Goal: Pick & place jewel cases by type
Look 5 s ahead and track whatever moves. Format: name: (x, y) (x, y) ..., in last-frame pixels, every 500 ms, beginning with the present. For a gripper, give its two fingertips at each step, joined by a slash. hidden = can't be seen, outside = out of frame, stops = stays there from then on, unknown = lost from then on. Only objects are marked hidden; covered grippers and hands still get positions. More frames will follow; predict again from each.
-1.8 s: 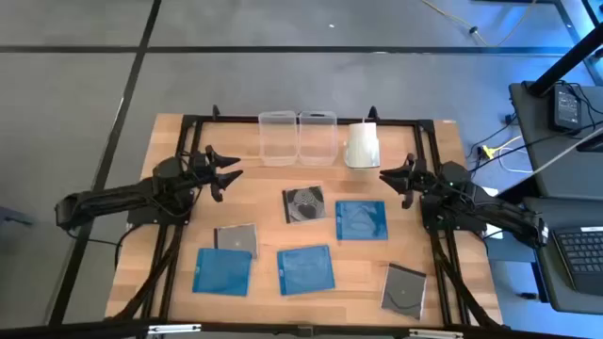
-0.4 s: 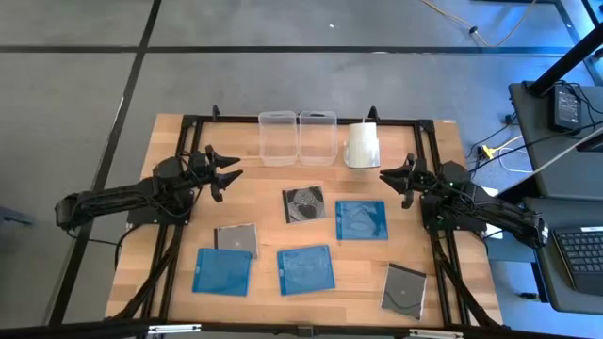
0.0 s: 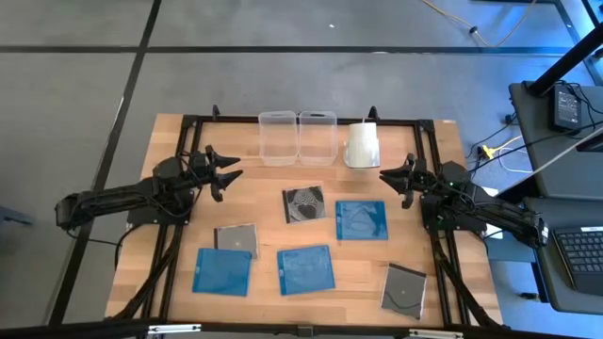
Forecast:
robot's left gripper: (241, 160)/(243, 171) (241, 160)/(243, 171) (241, 160)/(243, 171) (241, 160)/(243, 171) (241, 160)/(243, 171) (241, 160)/(243, 171) (241, 160)/(243, 171) (241, 160)/(243, 170) (241, 160)/(243, 170) (244, 164)/(246, 173) (265, 176)/(268, 186)
robot's right gripper: (379, 177)/(380, 173) (379, 177)/(380, 173) (379, 177)/(380, 173) (379, 177)/(380, 173) (379, 177)/(380, 173) (379, 177)/(380, 173) (379, 177)/(379, 173) (379, 176)/(380, 172) (379, 176)/(380, 172) (385, 172)/(386, 167) (370, 165)/(370, 162)

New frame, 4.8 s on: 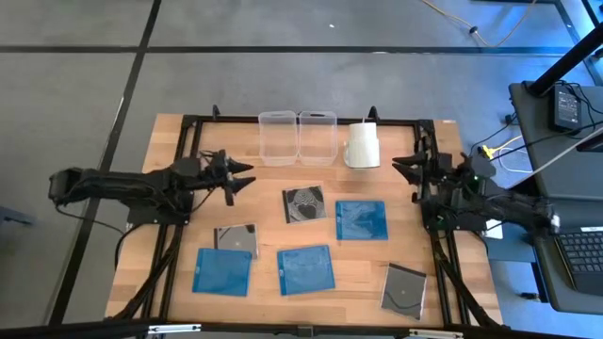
robot's left gripper: (255, 169)/(257, 179) (273, 186)/(275, 197) (275, 197)/(277, 207) (276, 195)/(278, 206) (274, 186)/(278, 195) (275, 185)/(279, 195) (277, 180)/(281, 190) (278, 180)/(281, 190) (279, 187)/(280, 198) (282, 191)/(282, 201) (283, 194)/(282, 203)
robot's right gripper: (391, 164)/(391, 160) (351, 205)/(350, 203) (333, 217)/(332, 214) (322, 205)/(321, 190) (323, 217)/(323, 201) (327, 216)/(329, 201) (326, 222)/(328, 207) stops

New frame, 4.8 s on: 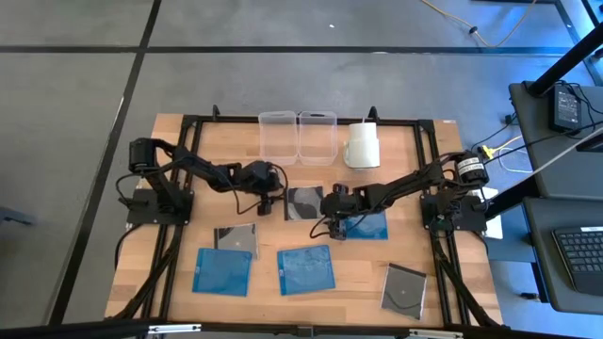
black CD jewel case: (304, 203) (305, 208) (306, 212) (307, 215) (307, 215) (308, 215) (308, 215) (309, 214) (310, 213) (308, 212) (299, 187)
robot's left gripper: (282, 192)/(281, 202) (281, 198)/(281, 206) (282, 212)/(281, 220) (286, 215)/(285, 224) (287, 214)/(286, 223) (289, 210)/(288, 219) (290, 206)/(290, 215) (292, 204)/(292, 213) (293, 212)/(293, 216) (292, 213)/(292, 214) (287, 205)/(287, 207)
robot's right gripper: (325, 222)/(326, 207) (325, 221)/(327, 206) (330, 221)/(331, 206) (331, 222)/(331, 207) (331, 223)/(331, 207) (330, 223)/(329, 207) (329, 223)/(329, 208) (329, 223)/(329, 208) (329, 223)/(329, 208) (330, 219)/(330, 203) (342, 199)/(346, 183)

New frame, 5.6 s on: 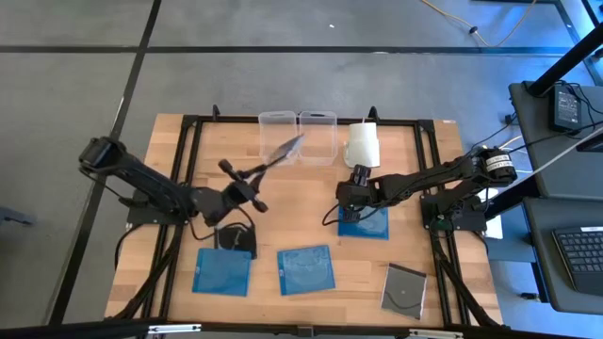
black CD jewel case: (285, 151) (279, 143) (274, 135) (270, 130) (271, 137) (273, 138) (273, 138) (273, 139) (274, 141) stops
robot's left gripper: (265, 165)/(267, 167) (262, 150)/(262, 151) (263, 144)/(262, 145) (259, 136)/(259, 137) (264, 146)/(263, 146) (265, 147)/(264, 148) (265, 147)/(264, 148) (265, 148)/(264, 149) (267, 147)/(264, 150) (260, 139)/(257, 144) (252, 130)/(259, 137)

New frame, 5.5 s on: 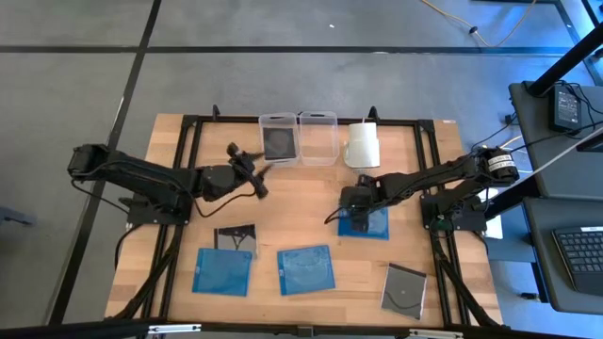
blue Blu-ray case: (364, 218) (360, 219) (351, 218) (340, 216) (331, 215) (325, 215) (321, 215) (325, 214) (324, 214) (316, 222) (314, 224)
robot's left gripper: (269, 156)/(275, 165) (285, 189)/(287, 198) (290, 199)/(292, 208) (292, 206)/(292, 216) (293, 208)/(292, 217) (293, 207)/(292, 216) (290, 223)/(289, 231) (298, 221)/(298, 229) (295, 206)/(296, 214) (295, 199)/(296, 206) (288, 213)/(285, 219)
robot's right gripper: (351, 215)/(354, 200) (348, 222)/(349, 206) (324, 215)/(327, 200) (330, 205)/(333, 190) (355, 222)/(356, 207) (318, 209)/(322, 194) (343, 195)/(345, 180) (352, 193)/(354, 177) (352, 208)/(351, 192) (341, 216)/(340, 200) (343, 221)/(345, 206)

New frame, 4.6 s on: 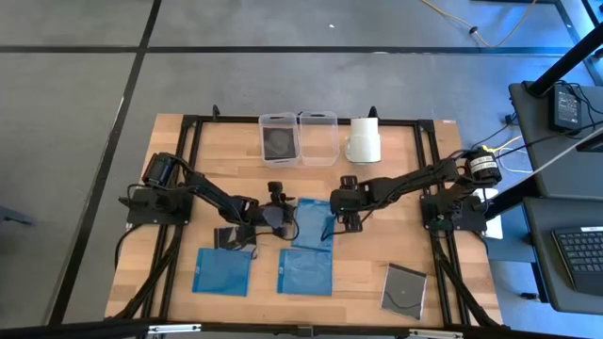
robot's left gripper: (294, 200)/(295, 207) (289, 217)/(285, 222) (289, 219)/(285, 222) (294, 215)/(290, 217) (299, 218)/(295, 220) (300, 218)/(296, 220) (300, 218)/(297, 220) (301, 217)/(298, 219) stops
robot's right gripper: (341, 214)/(340, 199) (341, 224)/(343, 208) (337, 228)/(339, 213) stops

